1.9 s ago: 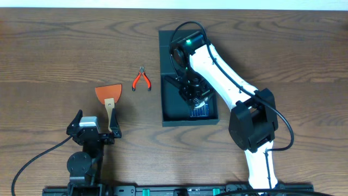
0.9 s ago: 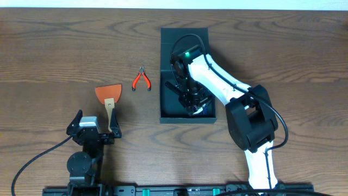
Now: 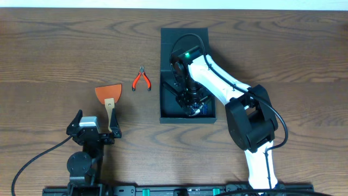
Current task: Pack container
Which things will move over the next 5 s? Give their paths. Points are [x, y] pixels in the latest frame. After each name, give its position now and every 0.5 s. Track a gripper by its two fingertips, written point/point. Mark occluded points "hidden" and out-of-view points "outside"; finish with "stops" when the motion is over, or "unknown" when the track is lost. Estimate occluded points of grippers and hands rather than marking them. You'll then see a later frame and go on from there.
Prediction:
right gripper: [185, 109]/[195, 100] [209, 71]/[230, 64] [233, 53]/[261, 49] [255, 65]/[284, 63] [277, 77]/[308, 77] [262, 99]/[288, 99] [254, 106]/[278, 107] [252, 107]/[275, 108] [253, 107]/[273, 107] [257, 108]/[268, 108] [259, 109]/[266, 109]

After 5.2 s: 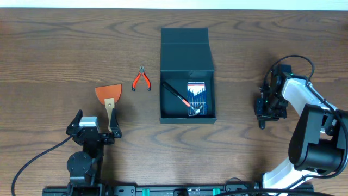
black and yellow screwdriver: [262, 111] [263, 111] [263, 108] [260, 100] [239, 83] [203, 83] [201, 89] [199, 96] [197, 100] [195, 99] [192, 98]
right gripper: [259, 110]/[266, 110] [259, 111]/[266, 111] [259, 107]/[266, 107] [257, 99]/[264, 99] [235, 83]/[243, 82] [200, 85]/[207, 83] [198, 92]/[205, 89] [196, 98]/[203, 94] [194, 103]/[201, 99] [199, 98]/[209, 94] [229, 74]/[249, 73]

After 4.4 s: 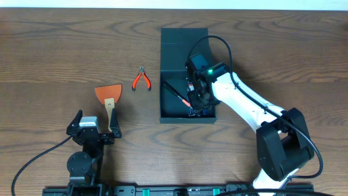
left gripper: [80, 110]/[114, 109] [80, 110]/[114, 109] [80, 110]/[114, 109] [80, 110]/[114, 109] [82, 106]/[115, 105] [87, 88]/[119, 88] [97, 76]/[128, 77] [117, 72]/[142, 77] [120, 74]/[143, 79] [123, 76]/[144, 81] [125, 77]/[145, 81]
right gripper: [192, 103]/[201, 98] [223, 79]/[241, 77] [253, 54]/[281, 56] [256, 54]/[283, 56] stops

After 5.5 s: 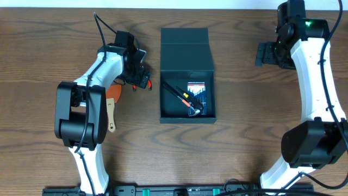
red-handled pliers: [142, 79] [142, 79] [142, 79] [145, 79] [147, 79] [148, 79] [146, 79] [143, 73] [138, 58] [154, 67] [174, 83]
left gripper: [127, 76]/[147, 81] [131, 76]/[145, 80] [134, 77]/[143, 79] [139, 77]/[146, 79] [142, 78]/[150, 80] [142, 78]/[150, 80] [140, 77]/[148, 79] [137, 71]/[145, 73] [132, 56]/[140, 58] [148, 66]/[156, 69] [169, 82]/[177, 86]

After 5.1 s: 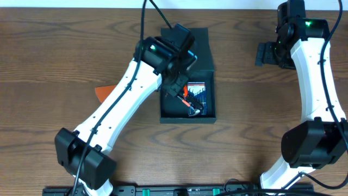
red-handled pliers: [178, 86] [176, 95] [178, 95] [178, 103] [176, 105] stops
left gripper: [173, 85]/[181, 89] [171, 94]/[179, 97] [173, 95]/[181, 99] [173, 101]/[181, 103] [170, 100]/[184, 105] [172, 88]/[186, 93] [147, 78]/[167, 83] [117, 72]/[142, 74] [87, 66]/[117, 65] [95, 84]/[122, 83] [103, 103]/[127, 100]

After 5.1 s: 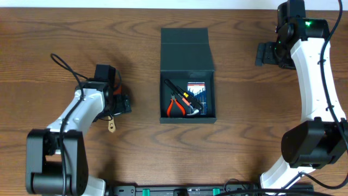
orange scraper with wooden handle: [109, 107] [109, 107] [110, 107] [110, 107] [109, 106] [106, 106] [101, 93] [113, 82] [152, 83] [169, 88] [180, 95]
left gripper: [104, 106]/[128, 104] [105, 106]/[130, 105] [106, 106]/[128, 105] [107, 107]/[122, 106] [106, 108]/[116, 107] [104, 108]/[114, 106] [100, 98]/[110, 96] [110, 89]/[119, 89] [142, 90]/[149, 96] [157, 95]/[164, 101] [169, 100]/[175, 106]

